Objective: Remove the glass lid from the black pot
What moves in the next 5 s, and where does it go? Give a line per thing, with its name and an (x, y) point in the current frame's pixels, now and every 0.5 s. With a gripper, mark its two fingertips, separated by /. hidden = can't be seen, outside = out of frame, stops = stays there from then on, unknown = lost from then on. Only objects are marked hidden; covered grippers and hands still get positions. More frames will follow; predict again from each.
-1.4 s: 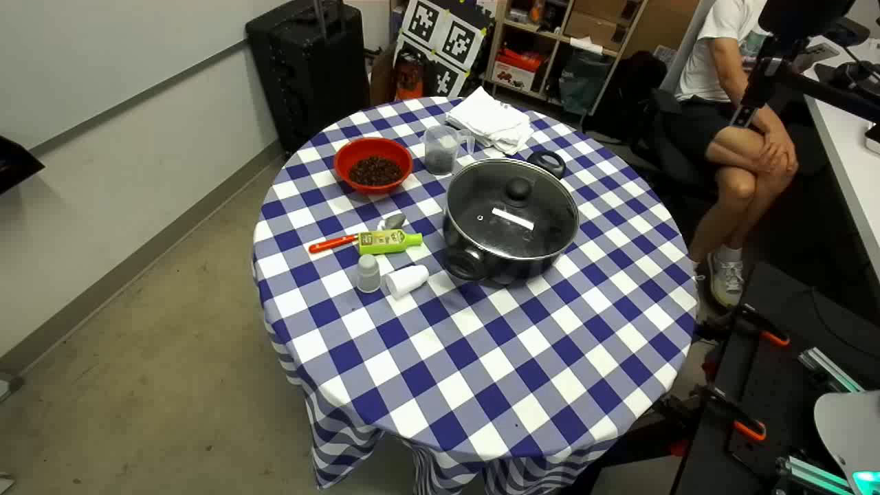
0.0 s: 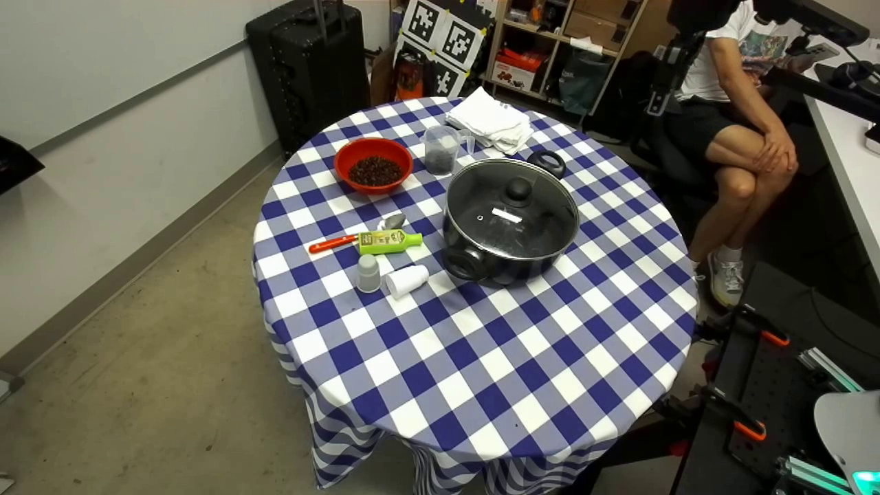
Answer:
gripper: (675, 88)/(657, 113) (608, 88)/(587, 106) (558, 115)/(538, 137) (546, 146)/(529, 170) (543, 164)/(528, 190) (545, 166)/(531, 193) (539, 162)/(520, 187) (538, 167)/(515, 191) (532, 172)/(509, 196) (531, 178)/(510, 200) (526, 187)/(514, 200)

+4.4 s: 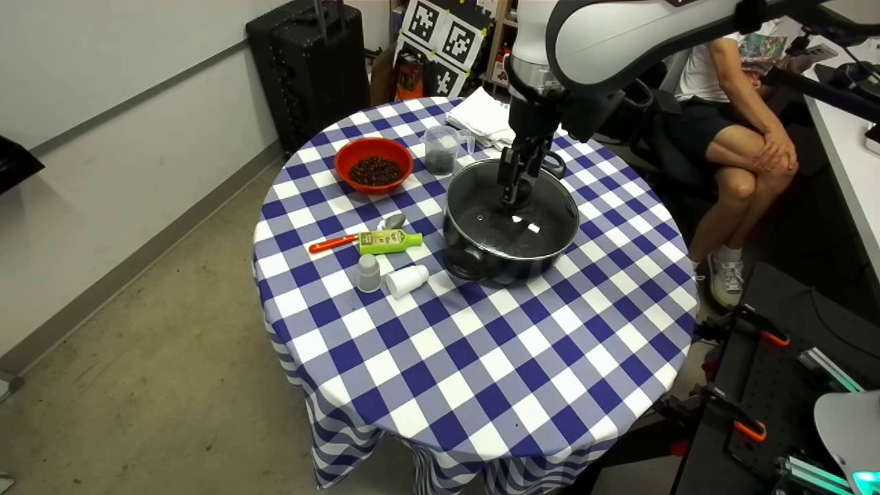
glass lid with black knob: (513, 208) (513, 208) (520, 201) (551, 193) (606, 198) (632, 206) (628, 217) (625, 226) (621, 231) (617, 232) (612, 230)
gripper: (532, 175)/(509, 199) (526, 186)/(514, 199) (527, 186)/(514, 199) (568, 161)/(555, 175) (626, 172)/(608, 181) (652, 194)/(634, 192) (648, 208)/(629, 203) (643, 217)/(621, 212) (639, 222)/(617, 216) (630, 224)/(608, 218) (633, 224)/(600, 215)

